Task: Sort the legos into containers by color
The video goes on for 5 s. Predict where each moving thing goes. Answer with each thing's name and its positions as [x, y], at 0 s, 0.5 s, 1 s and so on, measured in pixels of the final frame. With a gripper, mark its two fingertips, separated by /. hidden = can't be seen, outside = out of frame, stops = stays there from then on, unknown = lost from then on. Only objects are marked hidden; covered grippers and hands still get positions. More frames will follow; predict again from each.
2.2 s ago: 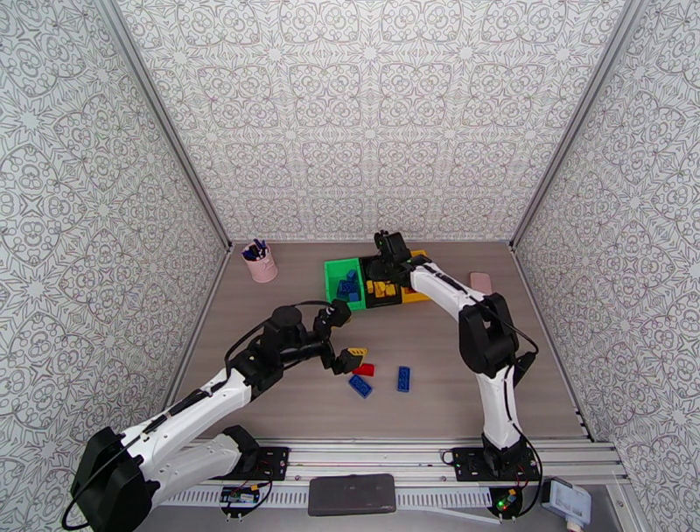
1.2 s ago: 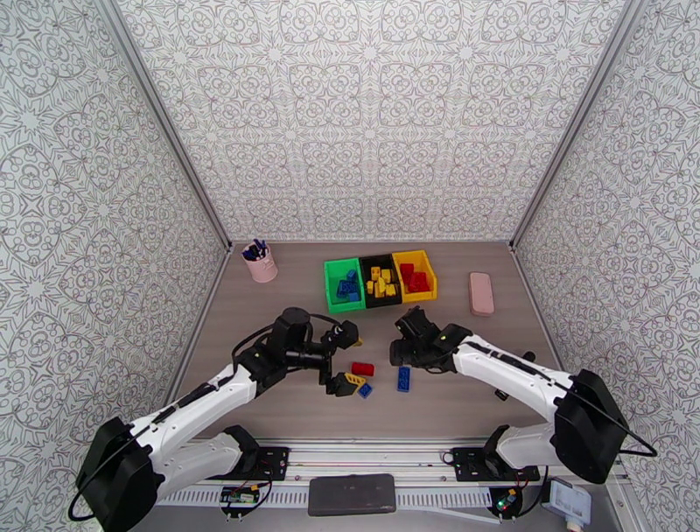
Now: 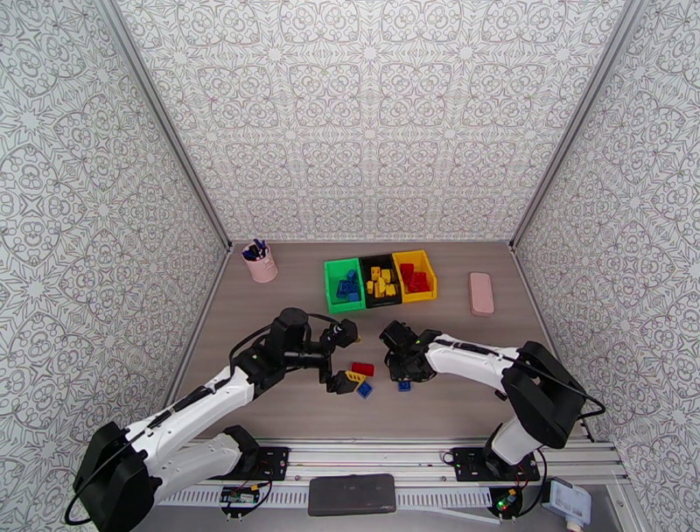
blue lego brick: [404, 379] hidden hidden hidden [339, 281] [339, 280] [339, 280] [339, 280] [339, 280] [339, 280] hidden
left gripper: [364, 379]/[360, 340] [358, 372]/[342, 336] [351, 369]/[330, 335] [351, 367]/[331, 334] [361, 377]/[344, 348] [366, 389]/[349, 367] [368, 395]/[352, 375] [366, 392]/[353, 378] [361, 378]/[348, 367] [351, 334]/[338, 326] [352, 303]/[339, 298]
right gripper: [397, 378]/[411, 378] [372, 326]/[385, 326] [345, 281]/[358, 280] [335, 275]/[348, 274] [343, 272]/[367, 268] [372, 285]/[397, 282] [377, 287]/[402, 285] [377, 287]/[402, 285] [378, 287]/[403, 285] [379, 288]/[405, 286] [383, 290]/[409, 287]

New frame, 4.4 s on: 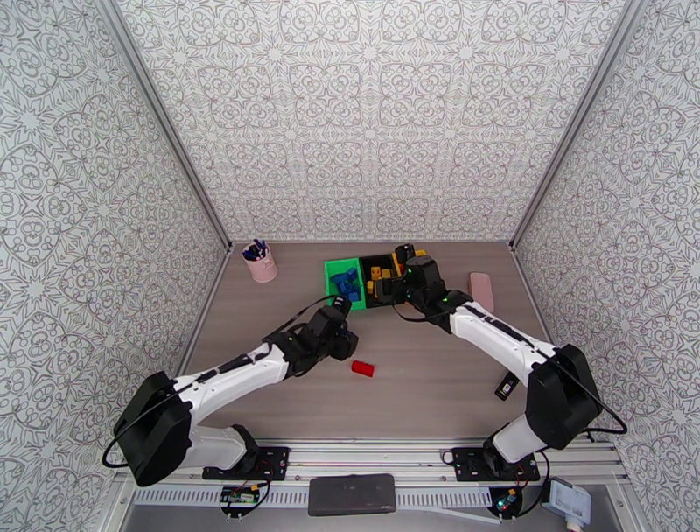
red lego brick: [363, 369] [363, 369] [363, 369] [363, 369] [363, 369] [363, 369] [363, 369] [363, 369] [364, 362] [371, 339] [409, 287]
left gripper: [351, 340]/[338, 332] [352, 310]/[338, 303] [353, 279]/[339, 275] [354, 270]/[332, 266] [344, 295]/[313, 282] [340, 341]/[316, 317] [337, 386]/[320, 351] [337, 388]/[322, 353] [338, 388]/[323, 353] [353, 377]/[336, 344] [382, 358]/[357, 329]
right gripper: [378, 288]/[405, 286] [382, 289]/[409, 287] [386, 291]/[413, 289] [384, 296]/[412, 290] [381, 314]/[405, 301] [370, 345]/[387, 329] [358, 375]/[369, 357] [362, 375]/[367, 363] [363, 369]/[369, 357] [370, 346]/[376, 334] [404, 296]/[415, 286]

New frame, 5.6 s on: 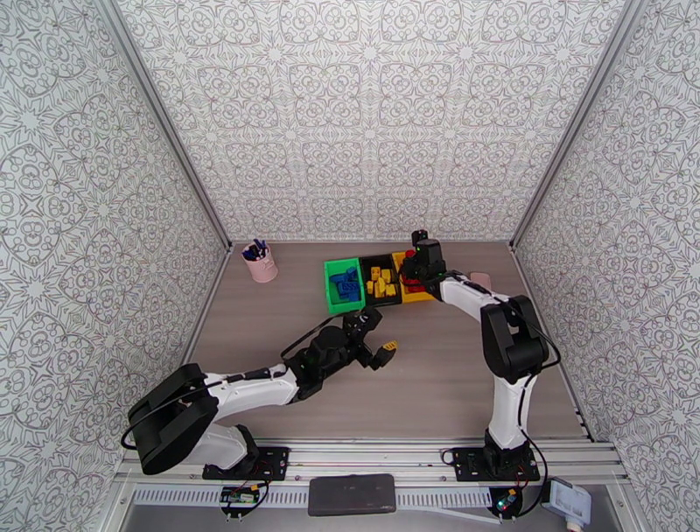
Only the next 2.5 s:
red lego brick: [412, 263] [416, 281] stops
left gripper: [395, 345]/[364, 319] [378, 331]/[342, 310] [318, 309]/[275, 302] [304, 308]/[261, 304] [290, 307]/[248, 305] [276, 306]/[235, 306]
right gripper: [406, 266]/[419, 264] [404, 262]/[433, 261] [427, 287]/[462, 286] [435, 293]/[472, 292] [443, 298]/[483, 297] [451, 304]/[493, 303]

